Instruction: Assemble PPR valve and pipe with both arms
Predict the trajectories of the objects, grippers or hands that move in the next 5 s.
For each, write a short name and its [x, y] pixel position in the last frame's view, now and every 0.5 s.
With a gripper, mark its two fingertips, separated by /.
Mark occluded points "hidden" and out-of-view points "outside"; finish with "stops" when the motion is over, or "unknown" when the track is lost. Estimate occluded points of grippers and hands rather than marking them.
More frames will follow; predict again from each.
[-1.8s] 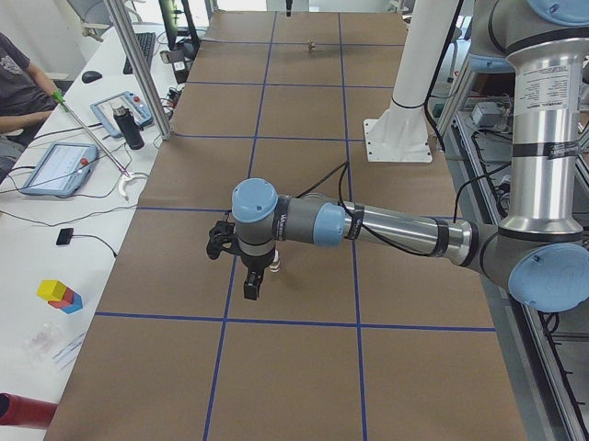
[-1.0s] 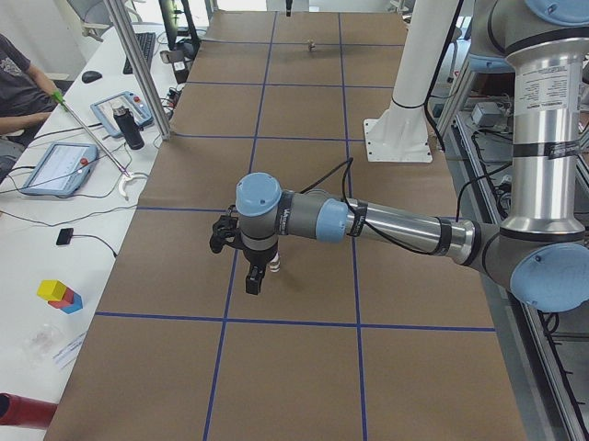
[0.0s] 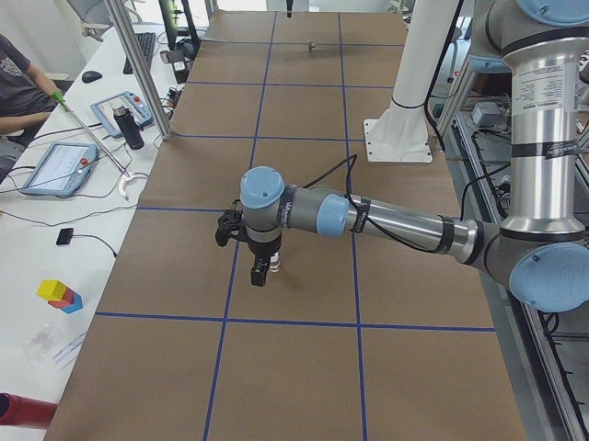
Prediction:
white PPR valve: [273, 261] [273, 261] [273, 261] [273, 261] [273, 261] [272, 252] [270, 238] [275, 191] [280, 144] [284, 125] [287, 127]
robot's left gripper: [263, 280]/[272, 251] [275, 261]/[278, 236] [276, 267]/[280, 243] [271, 272]/[276, 249] [268, 269]/[273, 246] [269, 263]/[272, 250] [266, 238]/[267, 229] [266, 172]/[266, 164] [279, 126]/[277, 120] [286, 120]/[285, 115] [288, 125]/[286, 120]

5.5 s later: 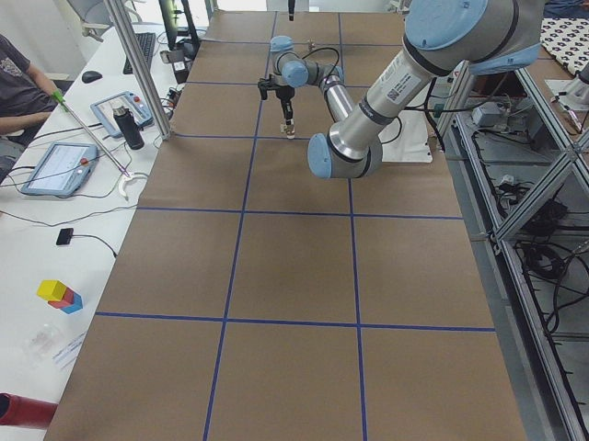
robot's left gripper: [289, 125]/[288, 120] [291, 126]/[290, 121] [292, 124]/[290, 117] [292, 121]/[290, 108] [294, 128]/[291, 113] stops
robot's right gripper: [292, 21]/[292, 14] [292, 21]/[292, 14] [292, 21]/[292, 14] [295, 27]/[294, 20] [308, 34]/[307, 28] [314, 39]/[313, 32] [314, 42]/[314, 35] [314, 45]/[313, 38] [312, 45]/[312, 40] [312, 45]/[312, 42] [305, 44]/[305, 42]

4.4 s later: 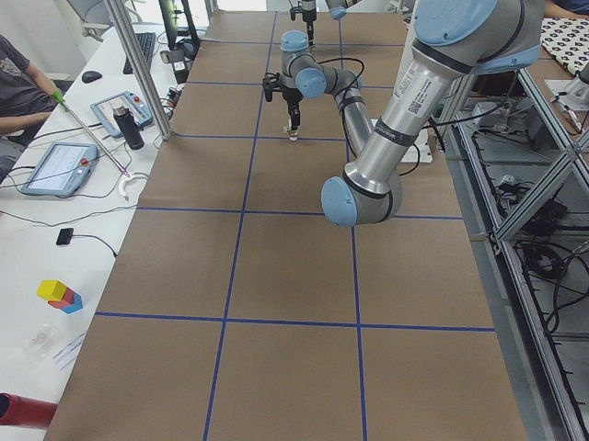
robot's left gripper: [294, 129]/[291, 114] [293, 129]/[291, 114] [293, 145]/[293, 128] [288, 171]/[292, 152] [288, 189]/[293, 170] [288, 195]/[294, 175] stops
robot's right gripper: [312, 45]/[311, 41] [309, 45]/[309, 42] [288, 46]/[289, 44] [280, 75]/[283, 73] [285, 97]/[288, 95] [287, 104]/[290, 101] [291, 107]/[294, 105] [293, 111]/[295, 108] stops

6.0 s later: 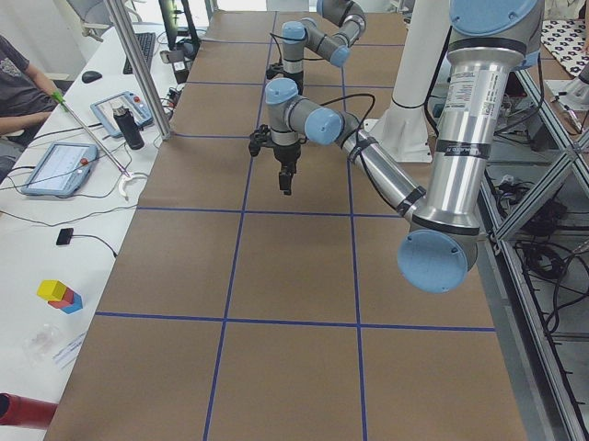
robot's left gripper: [288, 194]/[293, 174] [288, 194]/[293, 174] [288, 194]/[294, 174] [288, 194]/[294, 174] [288, 194]/[293, 174] [288, 193]/[293, 173] [288, 193]/[293, 173] [288, 193]/[293, 173] [288, 193]/[293, 173] [286, 194]/[291, 174] [275, 209]/[284, 188]
robot's right gripper: [293, 116]/[295, 113] [292, 117]/[295, 114] [291, 119]/[294, 116] [291, 120]/[293, 117] [292, 119]/[294, 116] [292, 119]/[295, 116] [290, 118]/[298, 109] [290, 117]/[299, 107] [288, 111]/[297, 102] [286, 81]/[294, 73] [285, 51]/[288, 43]

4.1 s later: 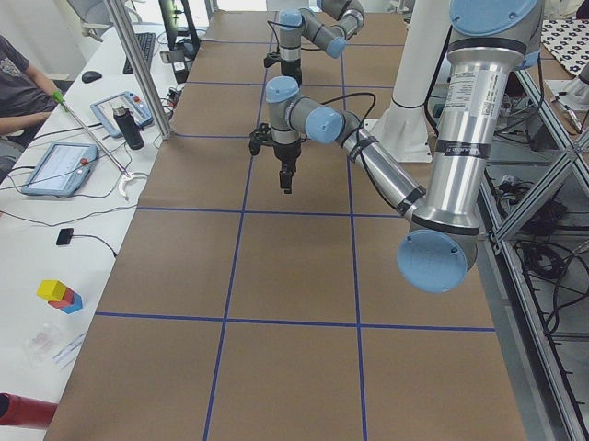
robot's left gripper: [288, 193]/[293, 173] [284, 195]/[290, 175] [274, 213]/[283, 192] [264, 249]/[276, 222] [258, 265]/[272, 237] [260, 273]/[273, 245] [262, 284]/[274, 255] [263, 292]/[272, 262] [263, 290]/[272, 260] [263, 288]/[272, 258] [261, 281]/[271, 252]
robot's right gripper: [287, 107]/[296, 98] [286, 77]/[293, 69] [285, 46]/[288, 38] [288, 21]/[288, 13] [289, 9]/[289, 3] [288, 6]/outside [288, 7]/outside [288, 10]/[288, 2] stops

